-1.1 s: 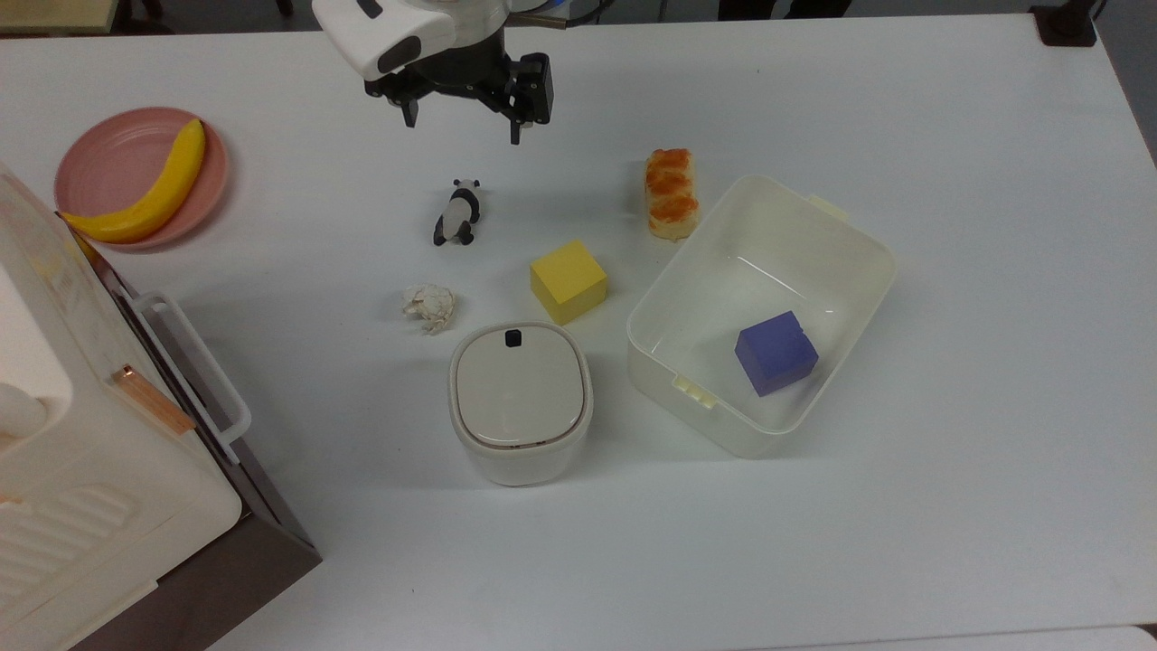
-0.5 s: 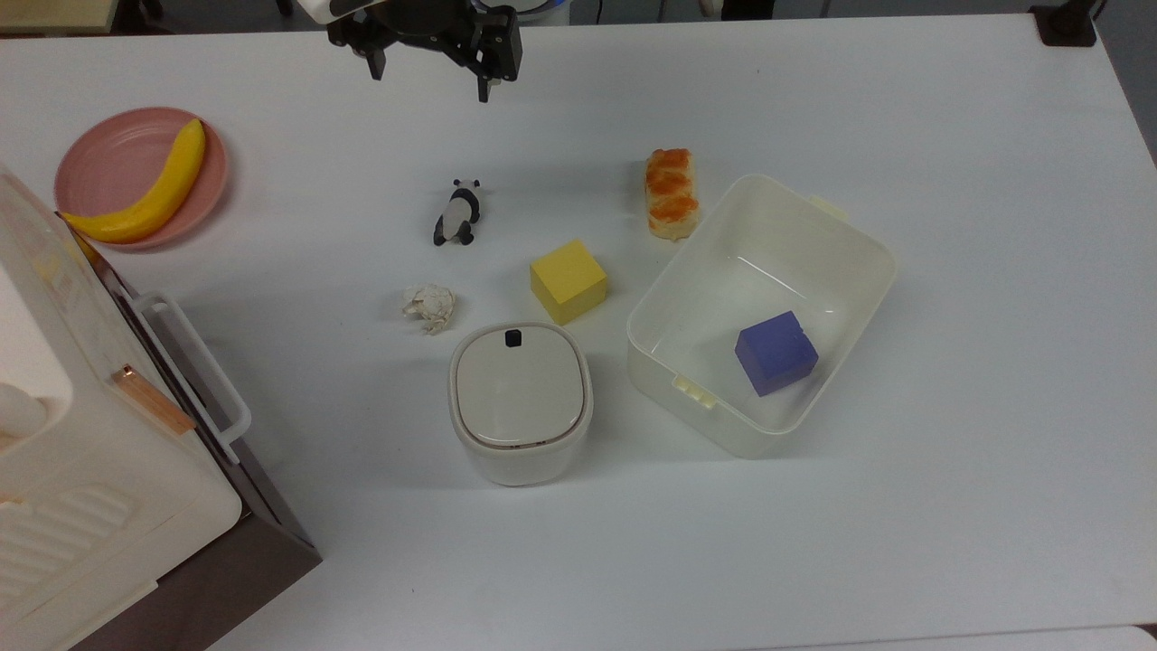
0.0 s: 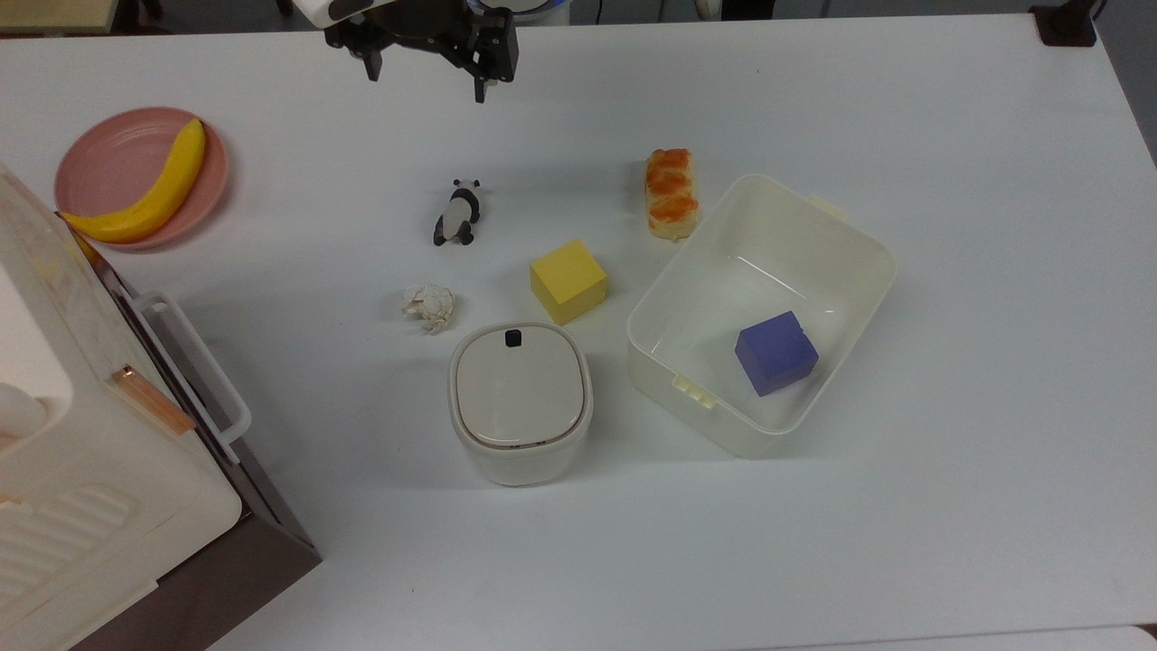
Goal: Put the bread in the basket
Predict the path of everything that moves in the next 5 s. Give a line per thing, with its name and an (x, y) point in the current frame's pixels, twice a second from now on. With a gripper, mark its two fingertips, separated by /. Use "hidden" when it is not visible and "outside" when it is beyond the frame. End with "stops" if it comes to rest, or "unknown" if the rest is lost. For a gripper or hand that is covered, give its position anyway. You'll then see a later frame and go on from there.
golden bread roll: (671, 193) (671, 193) (671, 193) (671, 193) (671, 193) (671, 193) (672, 193) (674, 190) (671, 166) (712, 139) (687, 266)
black two-finger gripper: (372, 80)/(479, 101) (366, 80)/(473, 100) (373, 89)/(480, 104) (385, 115)/(491, 125) (470, 208)/(560, 200) (552, 234)/(631, 214) (625, 210)/(699, 192) (653, 200)/(701, 186) (659, 175)/(700, 162) (697, 143)/(735, 129) (662, 266)/(723, 268)

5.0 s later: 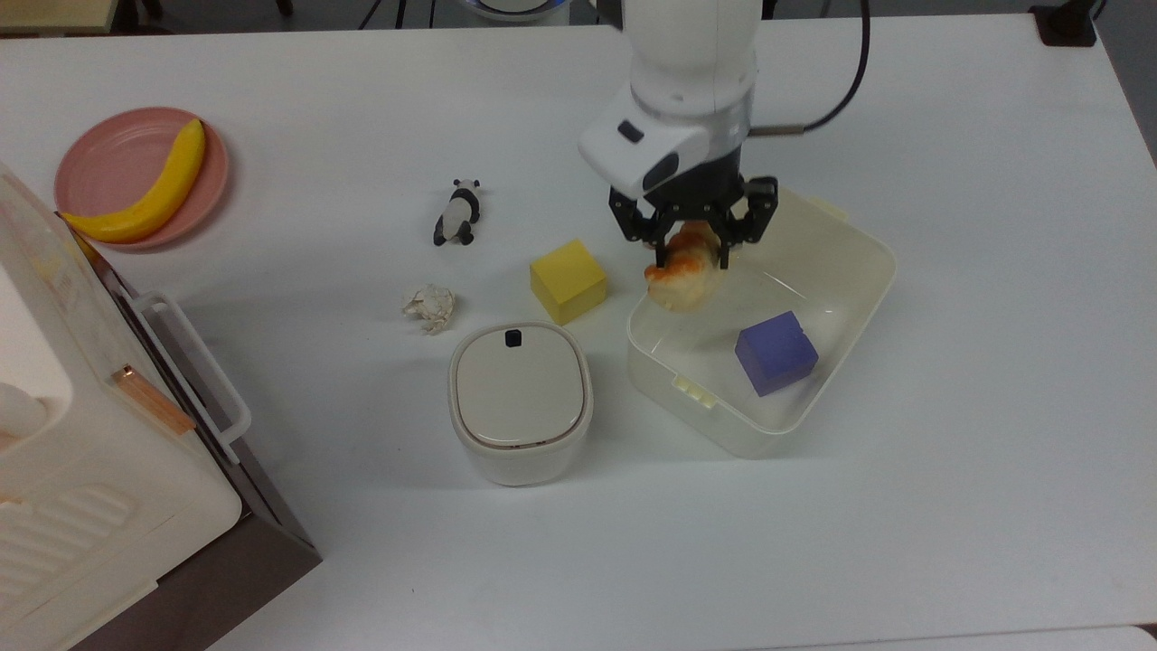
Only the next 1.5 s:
golden bread roll: (687, 266) (731, 311) stops
black two-finger gripper: (662, 266)/(723, 268) (645, 249)/(744, 254) (551, 196)/(653, 195) (439, 150)/(544, 152)

